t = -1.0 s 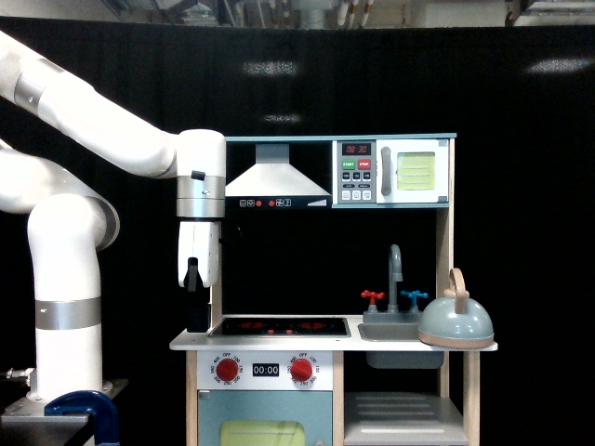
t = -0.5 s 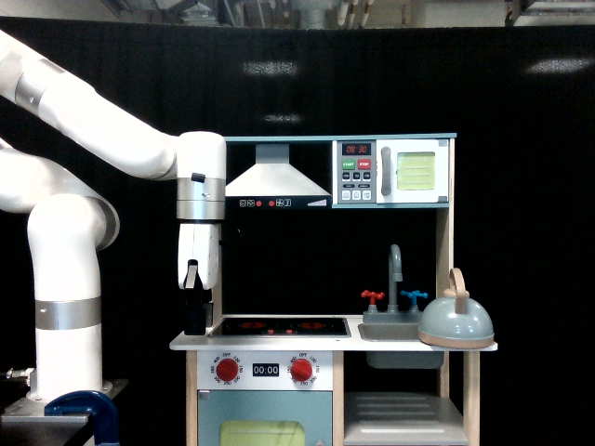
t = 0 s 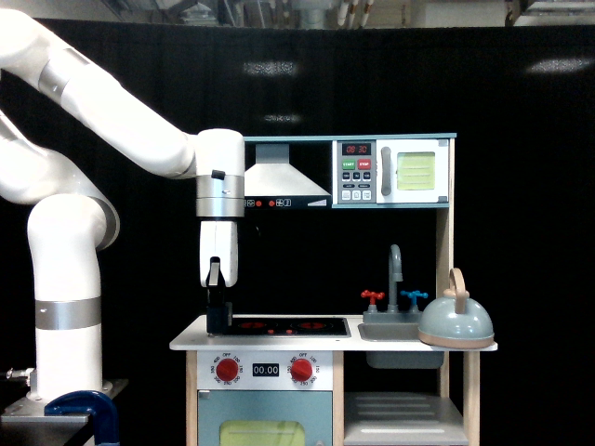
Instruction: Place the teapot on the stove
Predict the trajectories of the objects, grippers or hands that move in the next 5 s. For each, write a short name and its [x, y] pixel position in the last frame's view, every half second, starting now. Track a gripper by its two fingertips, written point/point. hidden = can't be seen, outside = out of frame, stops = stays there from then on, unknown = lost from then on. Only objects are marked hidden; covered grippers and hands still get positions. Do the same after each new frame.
gripper: [227, 319]/[220, 329] [255, 305]/[266, 315] [292, 280]/[318, 287] [322, 276]/[369, 283] [362, 266]/[415, 273] [398, 266]/[451, 274] [415, 268]/[471, 276] [423, 269]/[479, 277] [424, 274]/[480, 282] [432, 275]/[485, 282] [434, 273]/[485, 280]

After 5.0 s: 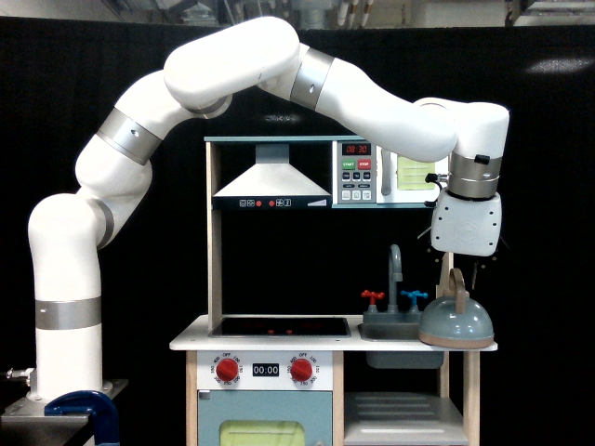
blue-gray toy teapot: [456, 316] [456, 316] [456, 316] [403, 304] [350, 293] [306, 291] [279, 290] [258, 299] stops
gripper: [434, 273]/[485, 280] [434, 278]/[484, 285] [454, 284]/[464, 285] [416, 268]/[416, 268] [353, 265]/[353, 265] [308, 264]/[308, 264] [280, 265]/[280, 265] [258, 274]/[258, 274] [251, 277]/[251, 277] [234, 272]/[265, 276] [225, 256]/[266, 262]

